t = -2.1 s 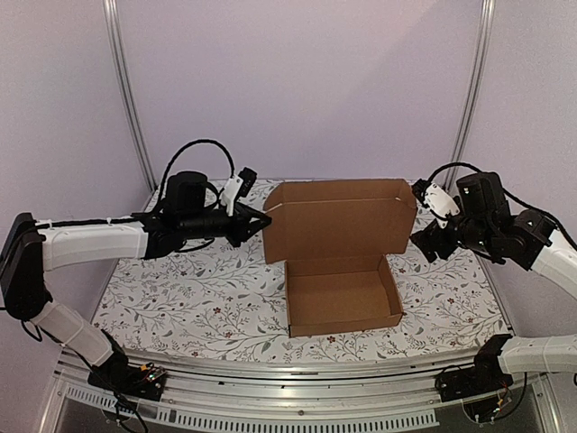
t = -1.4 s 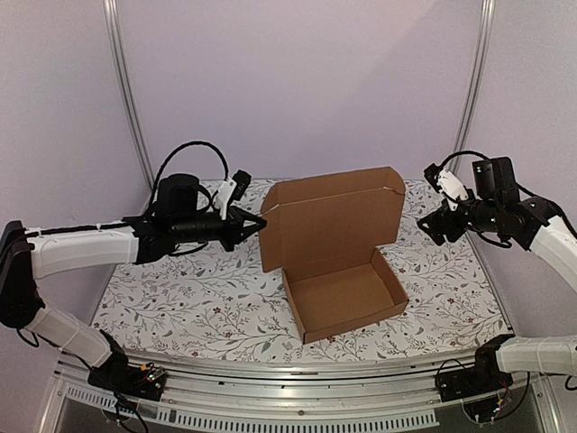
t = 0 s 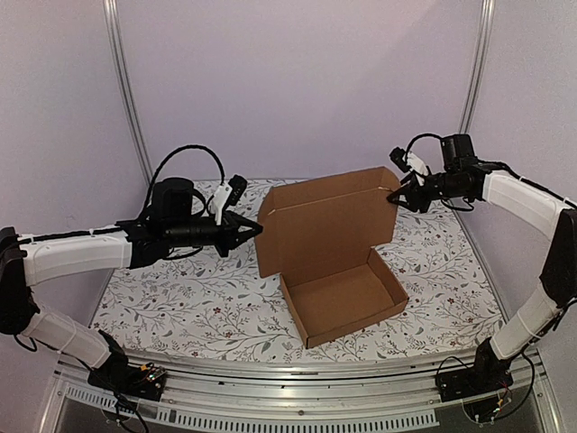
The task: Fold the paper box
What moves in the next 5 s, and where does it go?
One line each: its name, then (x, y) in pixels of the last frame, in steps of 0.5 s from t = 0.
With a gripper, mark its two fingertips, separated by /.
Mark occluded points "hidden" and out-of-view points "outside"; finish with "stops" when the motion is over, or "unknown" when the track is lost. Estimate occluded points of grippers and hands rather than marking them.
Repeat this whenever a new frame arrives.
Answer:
brown cardboard box: (331, 255) (326, 253) (322, 256) (320, 258) (317, 261) (317, 266) (317, 271) (316, 280) (319, 289) (324, 290) (327, 290)
robot's left gripper: (260, 228)/(260, 228) (257, 222)/(257, 223) (255, 217)/(255, 217) (258, 226)/(258, 226) (257, 228)/(257, 228) (259, 241)/(259, 241) (257, 256)/(258, 256) (255, 260)/(256, 260) (258, 281)/(259, 281) (264, 287)/(265, 287) (264, 289)/(265, 289)
robot's right gripper: (390, 198)/(395, 189) (392, 208)/(393, 207) (387, 217)/(387, 217) (379, 225)/(380, 225) (376, 232)/(376, 232) (376, 244)/(376, 244) (374, 248)/(375, 248) (372, 248)/(373, 247) (377, 278)/(378, 278) (375, 290)/(383, 290) (376, 290)/(401, 288)

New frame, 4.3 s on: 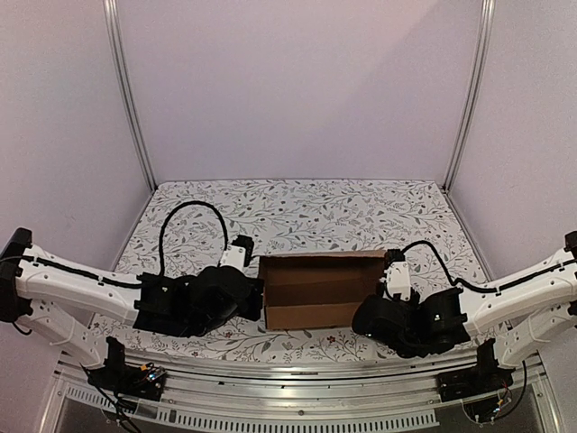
brown cardboard box: (323, 290) (326, 290) (328, 289) (330, 287) (331, 284) (332, 282) (341, 274) (340, 279) stops
robot's left gripper: (262, 285)/(262, 285) (264, 288)/(265, 288) (266, 288)/(267, 288) (269, 288)/(270, 288) (267, 289)/(267, 289) (274, 289)/(275, 289) (270, 304)/(281, 309) (247, 317)/(267, 329) (248, 267)/(268, 275) (272, 261)/(290, 266) (276, 267)/(296, 269)
robot's right gripper: (376, 287)/(379, 287) (371, 290)/(392, 290) (384, 289)/(410, 284) (404, 247)/(430, 231) (352, 228)/(374, 215) (325, 244)/(339, 239) (322, 259)/(334, 255) (323, 271)/(333, 267) (327, 275)/(336, 272) (362, 256)/(386, 249) (387, 282)/(420, 278)

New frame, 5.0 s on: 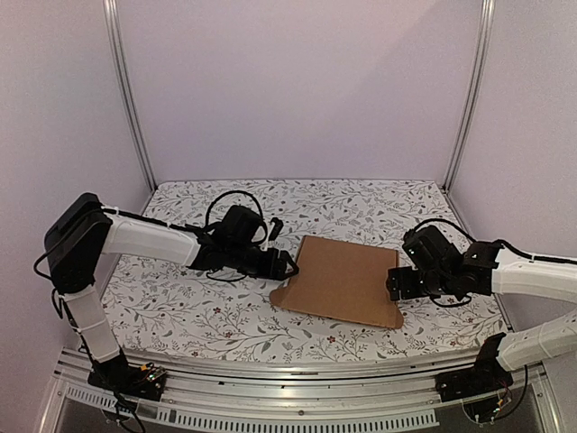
brown cardboard box: (339, 282) (338, 281) (328, 280) (318, 283) (313, 290) (312, 289) (309, 289) (308, 292) stops
robot's left gripper: (277, 269)/(296, 270) (288, 274)/(297, 273) (284, 274)/(287, 274) (260, 286)/(264, 286) (241, 279)/(258, 279) (238, 275)/(260, 274) (238, 276)/(259, 275) (229, 270)/(249, 267) (227, 278)/(245, 273) (246, 286)/(260, 273) (256, 292)/(266, 274)
robot's right gripper: (388, 283)/(420, 279) (387, 287)/(409, 291) (380, 283)/(391, 287) (360, 287)/(370, 290) (366, 278)/(388, 280) (352, 272)/(370, 274) (352, 272)/(361, 274) (358, 274)/(358, 274) (364, 274)/(364, 274) stops

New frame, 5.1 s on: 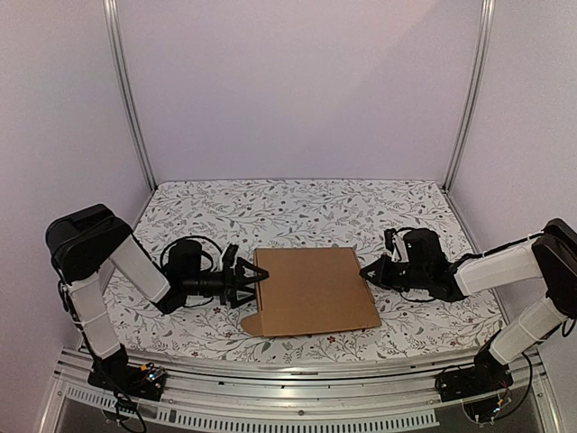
brown cardboard box: (312, 292) (312, 292) (310, 293) (302, 284) (296, 267) (294, 266) (293, 265) (293, 265) (294, 265) (295, 264) (298, 262)
robot's left gripper: (258, 292)/(267, 274) (262, 289)/(266, 276) (260, 288)/(265, 274) (252, 282)/(256, 266) (245, 272)/(244, 252) stops
robot's right gripper: (363, 275)/(364, 275) (364, 275)/(364, 275) (370, 281)/(379, 284) (377, 260)/(398, 250) (365, 308)/(374, 255) (347, 309)/(344, 261) (331, 307)/(325, 265) (330, 295)/(326, 269) (330, 292)/(328, 267) (330, 302)/(326, 263) (330, 289)/(329, 256)

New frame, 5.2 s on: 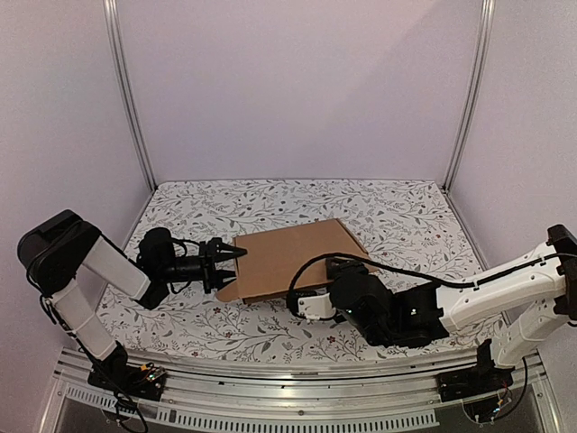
brown cardboard box: (300, 261) (301, 260) (310, 265) (321, 267) (320, 275) stops
robot's left gripper: (248, 274)/(246, 253) (248, 274)/(246, 252) (243, 266)/(244, 236) (209, 254)/(225, 243) (215, 270)/(240, 282) (214, 270)/(243, 279) (229, 246)/(251, 255) (238, 246)/(250, 252) (246, 253)/(251, 255) (251, 254)/(255, 255) (254, 252)/(258, 252)
robot's right gripper: (329, 282)/(329, 258) (330, 282)/(330, 258) (345, 274)/(345, 249) (365, 281)/(364, 254) (351, 291)/(349, 268) (346, 288)/(344, 266) stops

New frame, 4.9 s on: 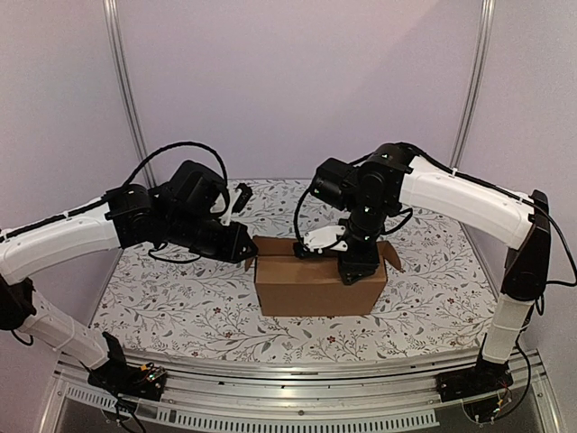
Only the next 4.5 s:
brown cardboard box: (321, 277) (322, 277) (323, 275) (325, 274) (330, 264) (329, 261) (330, 262) (332, 262) (329, 252) (325, 245)
robot's left gripper: (254, 252)/(258, 253) (254, 253)/(257, 253) (254, 253)/(257, 253) (255, 252)/(258, 252) (258, 248)/(261, 248) (258, 248)/(261, 249) (260, 250)/(262, 250) (263, 253)/(265, 254) (265, 253)/(266, 253) (272, 253)/(274, 253)
robot's right gripper: (346, 284)/(344, 264) (344, 285)/(343, 258) (341, 283)/(341, 252) (338, 277)/(340, 242) (337, 265)/(342, 227) (337, 260)/(346, 220) (337, 251)/(349, 212) (335, 221)/(354, 182) (346, 204)/(371, 167) (362, 227)/(393, 199)

